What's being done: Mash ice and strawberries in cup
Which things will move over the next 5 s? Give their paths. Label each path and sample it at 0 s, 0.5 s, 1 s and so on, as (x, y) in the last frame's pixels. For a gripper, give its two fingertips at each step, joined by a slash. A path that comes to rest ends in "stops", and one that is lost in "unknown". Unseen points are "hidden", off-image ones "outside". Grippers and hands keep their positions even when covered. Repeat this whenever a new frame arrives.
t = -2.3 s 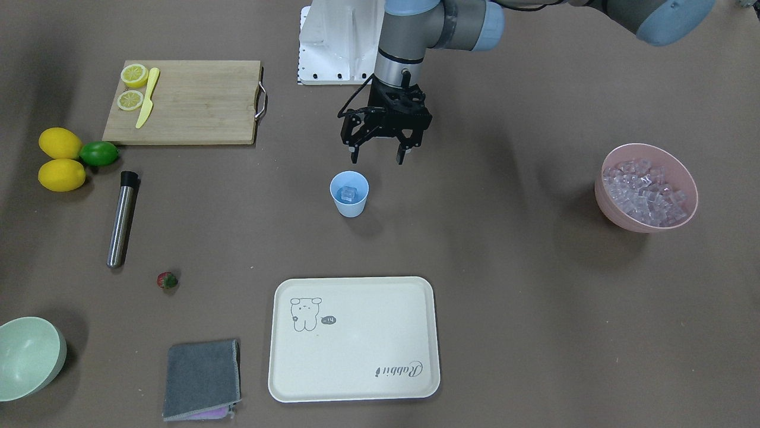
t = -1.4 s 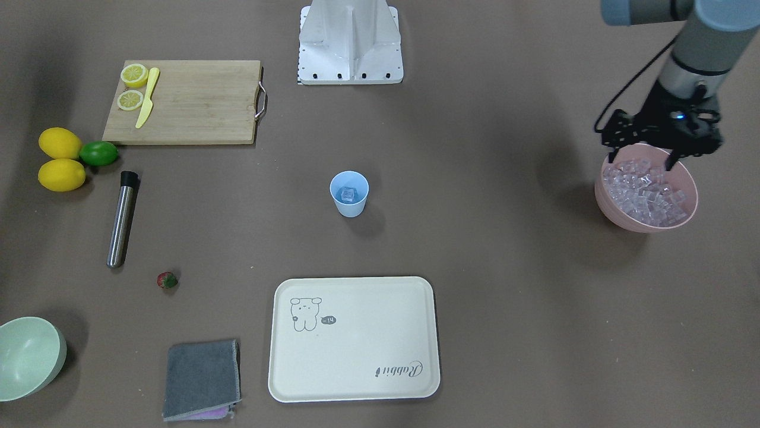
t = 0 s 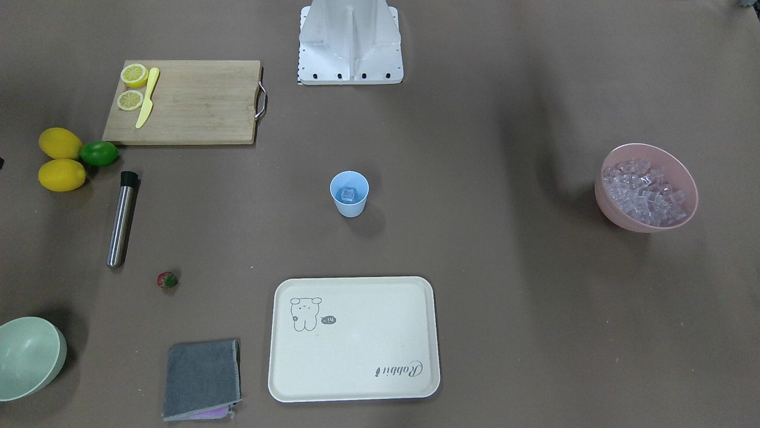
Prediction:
red strawberry: (167, 281) (167, 281) (167, 281) (167, 281) (167, 281) (173, 279) (181, 276) (190, 274) (250, 240) (312, 206) (334, 202)
robot's right gripper: outside (84, 227)/(33, 238) (150, 265)/(101, 274) (171, 271)/(123, 278) (184, 272)/(139, 279) (185, 280)/(146, 287) (181, 282)/(160, 285) (197, 278)/(180, 281) (265, 249)/(247, 254) (338, 195)/(321, 202) (357, 180)/(341, 187)

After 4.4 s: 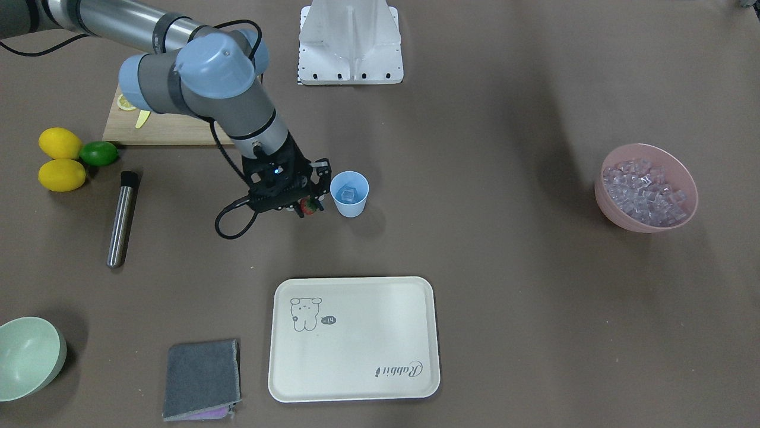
red strawberry: (308, 207) (330, 203) (352, 198) (357, 196) stops
robot's right gripper: (330, 203)/(313, 209) (355, 182)/(339, 188) (366, 173)/(343, 181) (376, 160)/(332, 173) (337, 172)/(291, 178) (248, 200)/(197, 209) (164, 213)/(110, 221) (140, 226)/(87, 231) (126, 243)/(76, 247) (129, 243)/(82, 243) (127, 244)/(83, 243)

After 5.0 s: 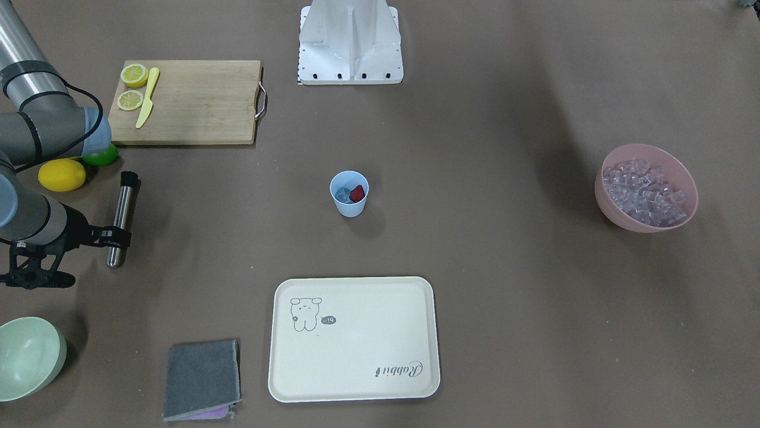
steel muddler with black tip: (122, 219) (122, 219) (122, 219) (131, 218) (142, 218) (161, 210) (196, 188) (232, 165) (272, 156) (312, 149) (349, 144)
robot's right gripper: (127, 244)/(82, 243) (139, 241)/(100, 240) (137, 239)/(104, 239) (136, 239)/(112, 240) (141, 240)/(128, 241) (164, 234)/(150, 236) (203, 205)/(189, 211) (250, 174)/(237, 184) (295, 156)/(283, 168) (346, 138)/(336, 151) (359, 135)/(349, 147)

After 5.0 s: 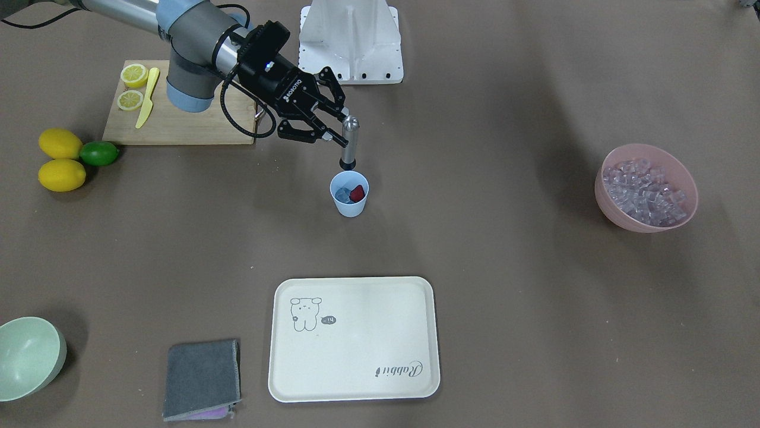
steel muddler with black tip: (349, 143) (348, 156) (348, 165) (350, 167) (353, 170) (355, 172) (355, 167) (357, 141) (326, 133) (271, 140) (216, 147)
robot's right gripper: (359, 135)/(350, 147) (354, 146)/(344, 158) (358, 163)/(348, 175) (373, 158)/(363, 169) (377, 140)/(367, 152) (364, 167)/(354, 178) (368, 161)/(358, 173) (374, 134)/(363, 146) (351, 137)/(337, 146) (289, 160)/(274, 165) (226, 167)/(212, 168)

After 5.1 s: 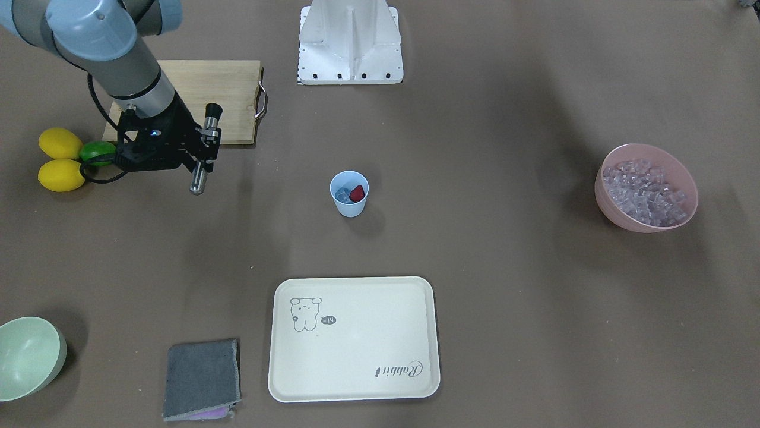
steel muddler with black tip: (205, 149) (149, 183) (113, 206) (117, 207) (121, 209) (125, 212) stops
robot's right gripper: (214, 169)/(200, 170) (151, 198)/(137, 198) (116, 231)/(101, 232) (126, 230)/(112, 230) (128, 230)/(114, 230) (130, 231)/(116, 231) (145, 231)/(107, 232) (151, 235)/(104, 238) (141, 246)/(92, 250) (94, 238)/(39, 243) outside

